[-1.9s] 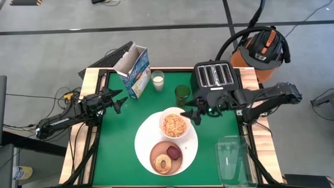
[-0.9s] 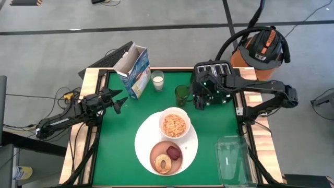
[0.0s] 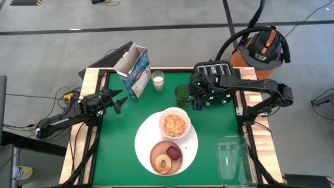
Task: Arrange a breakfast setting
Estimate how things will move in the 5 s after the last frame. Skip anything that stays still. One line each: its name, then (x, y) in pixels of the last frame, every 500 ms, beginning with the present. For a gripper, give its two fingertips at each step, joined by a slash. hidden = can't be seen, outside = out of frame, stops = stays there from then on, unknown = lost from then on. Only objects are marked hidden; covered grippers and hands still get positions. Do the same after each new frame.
spoon with blue handle: (183, 98) (183, 98) (184, 98) (185, 96) (187, 92) (190, 88) (193, 89) (199, 109) (205, 130) (201, 145) (193, 150)
robot's right gripper: (184, 103)/(184, 93) (184, 102)/(184, 94) (184, 100)/(183, 96) (184, 97)/(184, 95) (184, 92)/(184, 91) (186, 86)/(186, 86) (193, 85)/(193, 85) (198, 107)/(198, 107) (203, 127)/(203, 126) (195, 144)/(195, 143) (192, 146)/(192, 146)

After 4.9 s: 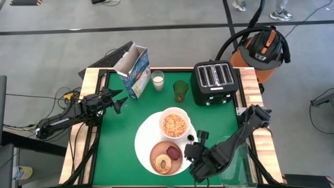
spoon with blue handle: (194, 150) (191, 147) (190, 148) (190, 148) (190, 148) (190, 147) (189, 141) stops
robot's right gripper: (190, 147)/(190, 146) (190, 145)/(190, 145) (189, 146)/(189, 146) (189, 148)/(189, 147) (188, 151)/(188, 150) (189, 154)/(189, 151) (189, 155)/(190, 151) (194, 154)/(196, 150) (195, 136)/(195, 131) (209, 115)/(208, 110) (209, 129)/(207, 126)

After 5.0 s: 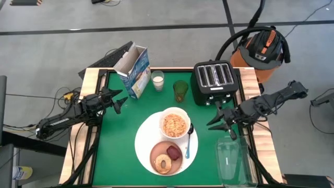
robot's left gripper: (123, 91)/(128, 97) (123, 91)/(128, 97) (123, 91)/(128, 97) (123, 91)/(128, 97) (123, 91)/(128, 97) (123, 91)/(128, 97) (123, 91)/(128, 97) (124, 92)/(128, 98) (129, 103)/(130, 112) stops
robot's right gripper: (209, 129)/(207, 126) (205, 133)/(203, 130) (206, 134)/(205, 131) (207, 134)/(206, 131) (207, 133)/(207, 130) (207, 132)/(207, 130) (210, 129)/(209, 127) (210, 114)/(209, 112) stops

